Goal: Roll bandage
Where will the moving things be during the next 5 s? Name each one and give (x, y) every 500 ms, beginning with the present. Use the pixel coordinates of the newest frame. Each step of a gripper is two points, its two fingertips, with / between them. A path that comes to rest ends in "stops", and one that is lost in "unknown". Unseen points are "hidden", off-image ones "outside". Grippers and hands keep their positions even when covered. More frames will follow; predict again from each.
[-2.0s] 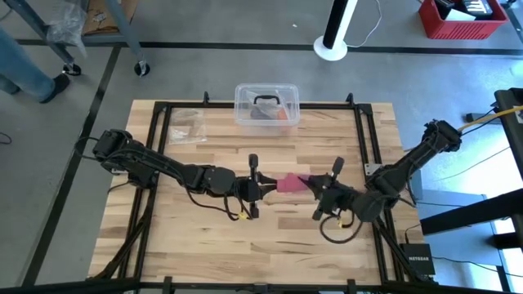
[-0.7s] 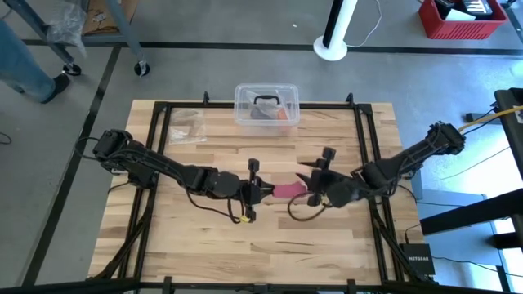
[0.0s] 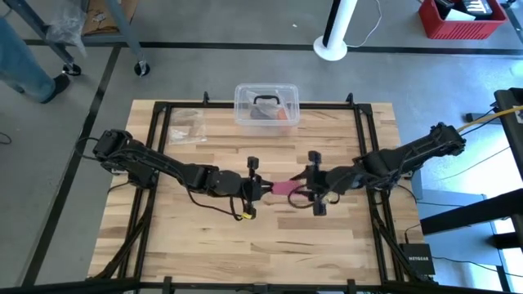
pink bandage: (286, 188) (284, 189) (286, 188) (286, 189) (284, 191) (285, 192) (286, 191) (286, 190) (285, 189) (297, 194) (293, 194)
robot's left gripper: (277, 186)/(277, 186) (277, 186)/(277, 187) (276, 188)/(276, 189) (277, 190)/(276, 191) (276, 191)/(276, 191) (276, 190)/(276, 191) (276, 190)/(276, 191) (276, 190)/(276, 191) (276, 185)/(276, 186) (288, 190)/(288, 191) (284, 190)/(284, 192)
robot's right gripper: (291, 191)/(290, 180) (284, 191)/(284, 185) (289, 178)/(289, 178) (283, 182)/(284, 178) (283, 183)/(284, 170) (287, 184)/(288, 171) (286, 182)/(287, 169) (288, 183)/(289, 170) (296, 176)/(298, 162) (303, 185)/(306, 173) (301, 190)/(303, 178)

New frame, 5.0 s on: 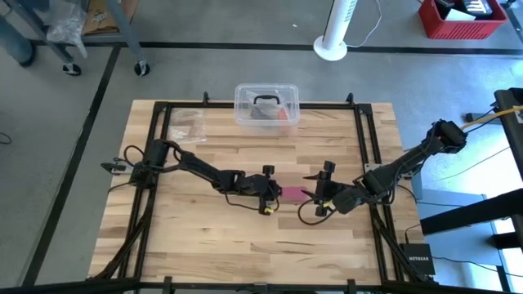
pink bandage: (293, 194) (286, 191) (279, 189) (282, 188) (283, 182) stops
clear plastic bag: (187, 126) (187, 126) (187, 126) (187, 126) (187, 126) (187, 126) (187, 126) (188, 128) (191, 134) (196, 139) (197, 140)
robot's left gripper: (284, 190)/(284, 192) (276, 187)/(275, 194) (269, 184)/(268, 191) (273, 184)/(272, 191) (271, 182)/(270, 189) (262, 174)/(262, 181) (206, 134)/(209, 139) (201, 135)/(205, 138) (210, 145)/(214, 148) (219, 143)/(222, 145) (213, 150)/(217, 156)
robot's right gripper: (301, 190)/(303, 178) (302, 192)/(304, 180) (301, 192)/(303, 180) (290, 191)/(291, 179) (280, 190)/(280, 179) (283, 189)/(283, 178) stops

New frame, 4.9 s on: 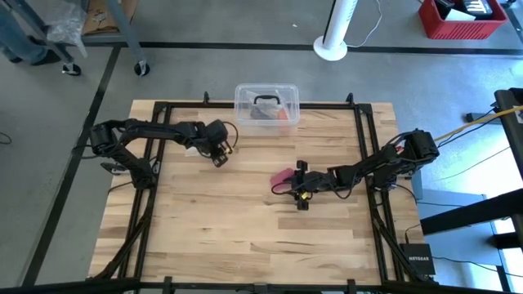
clear plastic bag: (197, 140) (198, 141) (203, 147) (208, 156) (213, 166) (216, 165) (219, 165) (225, 168) (237, 179) (244, 193) (250, 207)
robot's left gripper: (217, 148)/(221, 153) (211, 150)/(214, 155) (213, 157)/(213, 157) (227, 174)/(227, 174) (236, 171)/(236, 171) (206, 172)/(209, 178) (208, 175)/(211, 183) (212, 181)/(212, 181) (226, 188)/(226, 188) (234, 204)/(234, 204) (239, 210)/(239, 210)
robot's right gripper: (284, 192)/(284, 181) (284, 192)/(284, 181) (285, 193)/(285, 183) (287, 197)/(286, 185) (281, 194)/(280, 181) (280, 197)/(279, 185) (280, 194)/(279, 183) (280, 194)/(279, 183) (283, 197)/(281, 185) (276, 202)/(275, 191) (265, 204)/(263, 194)

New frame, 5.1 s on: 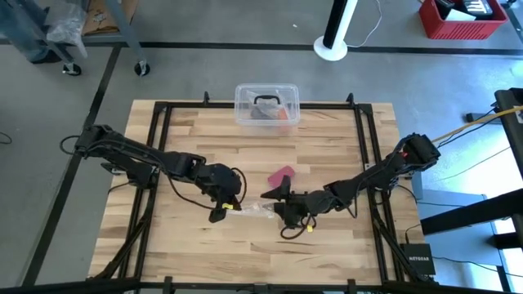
clear plastic bag: (252, 210) (262, 198) (269, 185) (273, 179) (275, 174) (275, 174) (274, 172) (273, 171) (272, 169) (273, 171) (274, 175)
robot's left gripper: (240, 210)/(240, 210) (244, 198)/(244, 198) (254, 181)/(255, 184) (261, 171)/(261, 180) (266, 176)/(266, 185) (271, 174)/(272, 182) (270, 165)/(272, 173) (263, 160)/(265, 166) (261, 157)/(264, 164) (264, 164)/(264, 165) (259, 168)/(259, 169)
robot's right gripper: (262, 205)/(261, 195) (265, 208)/(265, 208) (276, 198)/(276, 198) (278, 174)/(278, 174) (271, 167)/(271, 167) (272, 165)/(272, 165) (269, 162)/(269, 162) (270, 162)/(270, 162) (269, 164)/(270, 164) (273, 166)/(273, 166) (280, 176)/(280, 169)

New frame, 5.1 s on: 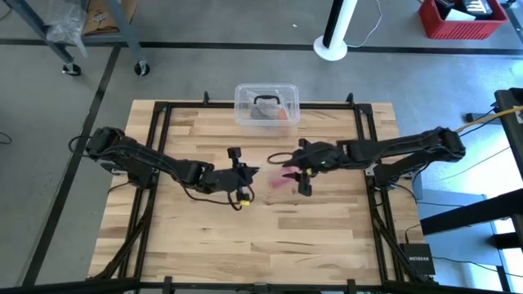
clear plastic bag: (275, 176) (274, 177) (271, 177) (266, 178) (265, 178) (265, 176) stops
robot's left gripper: (259, 170)/(259, 170) (261, 173)/(261, 173) (260, 176)/(260, 176) (261, 178)/(261, 179) (261, 178)/(261, 179) (262, 172)/(263, 179) (268, 176)/(268, 183) stops
robot's right gripper: (282, 175)/(283, 166) (272, 181)/(271, 170) (272, 182)/(272, 170) (268, 184)/(267, 177) (267, 180)/(267, 179) (268, 175)/(268, 175) (268, 175)/(268, 175) (267, 175)/(267, 175) (267, 175)/(267, 174) (267, 176)/(267, 176) (266, 172)/(266, 172)

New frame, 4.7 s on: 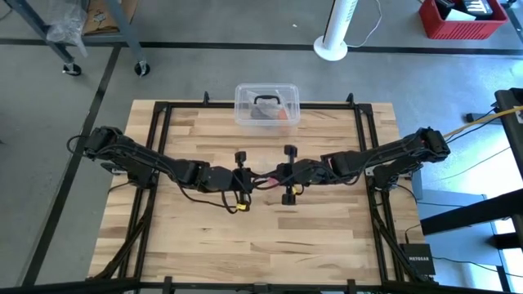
clear plastic bag: (264, 171) (264, 175) (264, 176) (265, 176) (265, 174) (265, 173) (265, 172) (264, 173) (263, 175) (262, 181) (261, 183)
robot's left gripper: (267, 178)/(267, 180) (266, 179)/(266, 181) (263, 176)/(264, 182) (267, 169)/(269, 179) (268, 169)/(270, 177) (268, 173)/(269, 174) (266, 173)/(266, 174) (262, 172)/(262, 173) (251, 171)/(252, 173) (255, 171)/(256, 182) (259, 172)/(260, 183)
robot's right gripper: (267, 175)/(267, 175) (268, 174)/(268, 174) (270, 173)/(270, 173) (269, 173)/(269, 173) (269, 173)/(269, 173) (269, 173)/(269, 173) (268, 176)/(268, 176) (269, 175)/(269, 174) (275, 177)/(275, 177) (278, 180)/(278, 180) (274, 182)/(274, 182)

